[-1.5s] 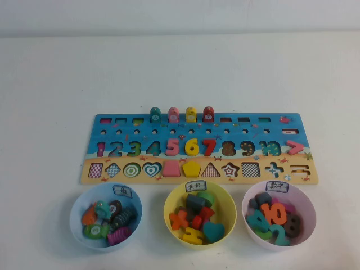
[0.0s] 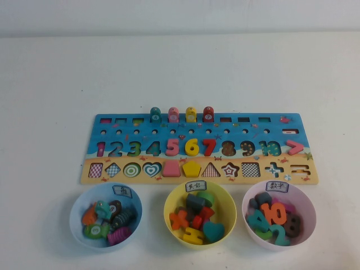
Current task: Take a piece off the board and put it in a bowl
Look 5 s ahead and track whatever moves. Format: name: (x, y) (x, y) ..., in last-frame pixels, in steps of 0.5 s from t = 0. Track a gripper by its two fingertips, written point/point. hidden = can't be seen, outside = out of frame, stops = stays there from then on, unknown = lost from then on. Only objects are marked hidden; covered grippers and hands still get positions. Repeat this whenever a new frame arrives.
teal fish piece with number 4: (155, 115) (155, 115) (155, 115) (155, 115) (155, 115) (155, 115) (155, 115) (155, 115) (154, 115) (139, 111) (124, 106)
robot's left gripper: outside outside (28, 78)/(28, 78) (107, 54)/(107, 54) (139, 101)/(141, 102) (145, 97)/(162, 102) (147, 108)/(164, 113) (151, 112)/(160, 114) (150, 112)/(159, 114) (148, 106)/(157, 109) (126, 55)/(137, 61)

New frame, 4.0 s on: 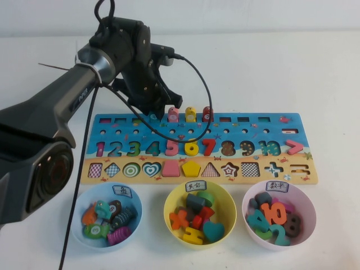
teal fish piece with number 4: (154, 115) (139, 111) (124, 106) (110, 168) (108, 212) (116, 215) (120, 216) stops
robot's left gripper: (150, 112)/(159, 114) (148, 106)/(157, 109) (126, 55)/(137, 61) (91, 176)/(102, 182) (103, 200)/(113, 206) (101, 199)/(118, 209) (78, 143)/(79, 143) (29, 218)/(29, 218) (28, 235)/(28, 235) (12, 218)/(12, 218) (7, 257)/(7, 257)

